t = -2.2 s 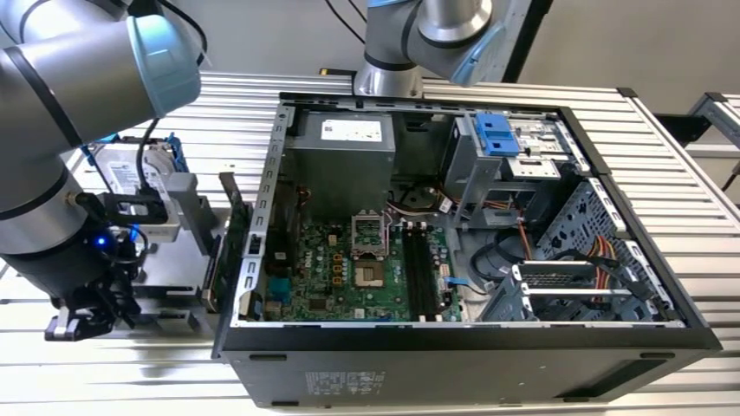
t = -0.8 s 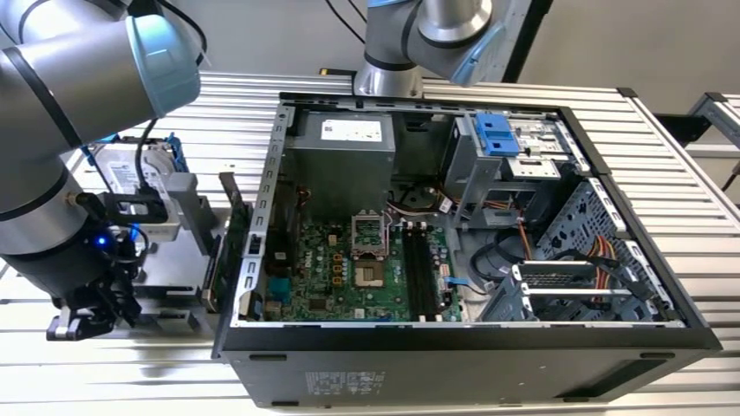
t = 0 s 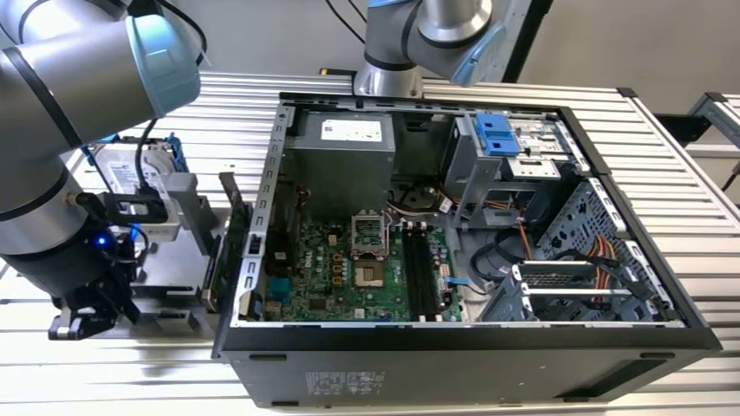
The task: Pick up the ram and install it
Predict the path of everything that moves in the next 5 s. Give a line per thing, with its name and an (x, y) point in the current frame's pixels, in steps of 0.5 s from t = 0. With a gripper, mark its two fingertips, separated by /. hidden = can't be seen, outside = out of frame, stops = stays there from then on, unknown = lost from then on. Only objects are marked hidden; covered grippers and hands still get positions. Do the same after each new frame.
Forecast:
RAM stick: (127, 318) (127, 318) (127, 318) (127, 318) (127, 318) (125, 316) (121, 314) (118, 311) (116, 309) (113, 306) (110, 304)
gripper: (137, 282)/(109, 350) (128, 319)/(128, 319) (128, 319)/(128, 319) (128, 319)/(128, 319) (128, 319)/(128, 319) (126, 317)/(126, 317) (124, 314)/(124, 314) (121, 312)/(121, 312) (119, 309)/(119, 309) stops

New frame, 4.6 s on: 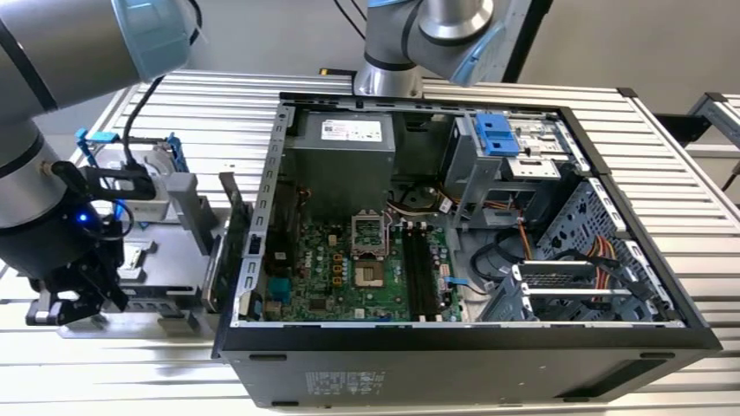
RAM stick: (112, 305) (110, 304) (108, 302) (107, 301) (105, 298) (102, 295) (100, 292) (98, 290) (96, 288) stops
gripper: (116, 306)/(116, 306) (114, 304)/(114, 304) (113, 302)/(113, 302) (112, 301)/(112, 301) (109, 299)/(109, 299) (106, 296)/(106, 296) (104, 293)/(104, 293) (102, 291)/(102, 291) (100, 289)/(100, 289) (98, 286)/(98, 286) (95, 283)/(95, 283)

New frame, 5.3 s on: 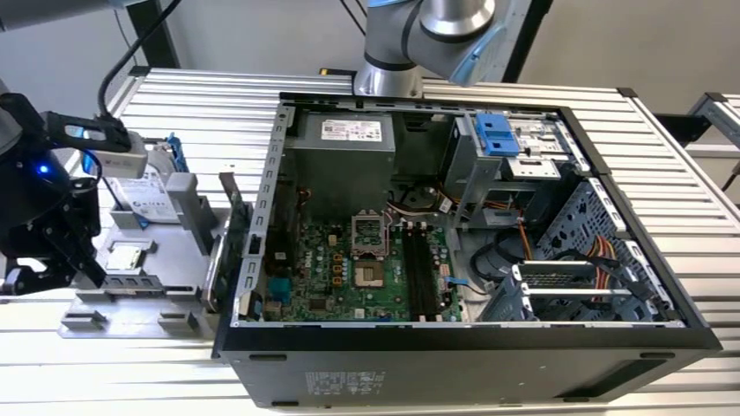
RAM stick: (91, 282) (90, 279) (89, 277) (87, 274) (86, 272) (85, 270) (83, 268) (81, 266) (80, 263) stops
gripper: (94, 281)/(94, 281) (91, 278)/(91, 278) (88, 276)/(88, 276) (87, 274)/(87, 274) (84, 271)/(84, 271) (82, 269)/(82, 269) (80, 267)/(80, 267) (78, 265)/(78, 265) (76, 263)/(76, 263) (74, 260)/(74, 260) (72, 258)/(72, 258)

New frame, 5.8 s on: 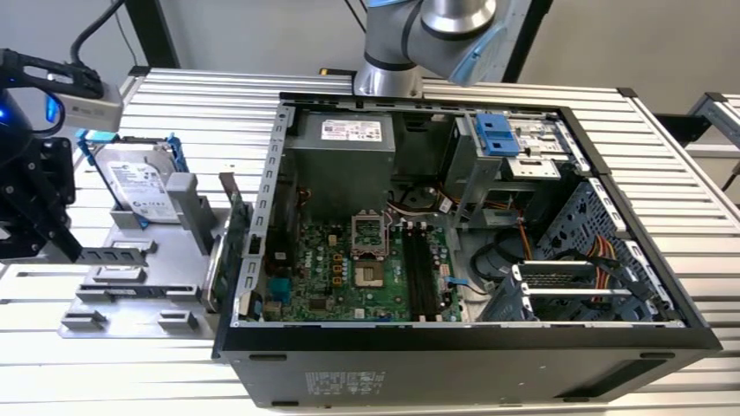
RAM stick: (73, 255) (71, 254) (70, 252) (68, 250) (67, 248) (66, 247) (64, 246) (64, 245) stops
gripper: (69, 255)/(69, 255) (67, 253)/(67, 253) (65, 250)/(65, 250) (63, 249)/(63, 249) (63, 248)/(63, 248) (62, 247)/(62, 247) (60, 245)/(60, 245) stops

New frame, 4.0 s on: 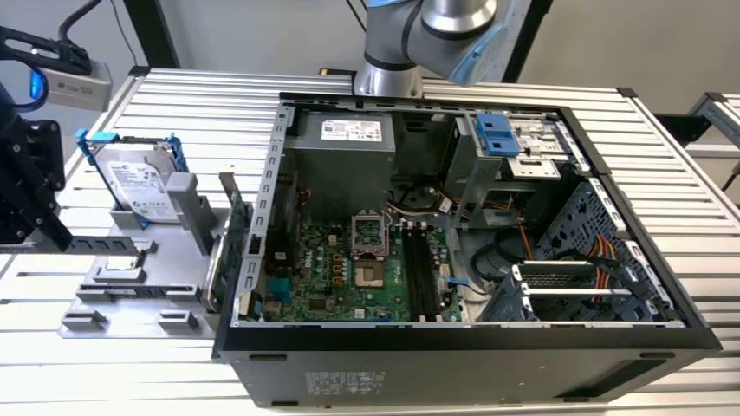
RAM stick: (64, 245) (61, 244) (59, 242) (57, 239) (56, 236) (54, 233) (51, 230) (48, 227) (45, 223) (39, 217) (34, 212)
gripper: (59, 244)/(59, 244) (57, 242)/(57, 242) (56, 241)/(56, 241) (56, 240)/(56, 240) (52, 237)/(52, 237) (48, 232)/(48, 232) (45, 228)/(45, 228) (41, 224)/(41, 224) (38, 221)/(38, 221) (33, 216)/(33, 216) (28, 210)/(28, 210)

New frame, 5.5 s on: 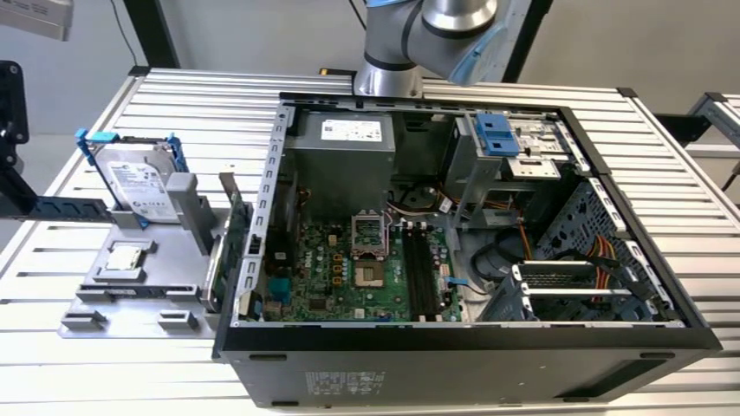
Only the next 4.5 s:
RAM stick: (28, 208) (35, 208) (42, 208) (52, 208) (61, 208) (68, 208) (75, 208) (80, 208) (84, 208) (88, 209)
gripper: (24, 206)/(24, 206) (24, 206)/(24, 206) (36, 206)/(36, 206) (51, 206)/(51, 206) (61, 206)/(61, 206) (68, 206)/(68, 206) (75, 206)/(75, 206) (81, 206)/(81, 206) (85, 206)/(85, 206) (90, 207)/(90, 207)

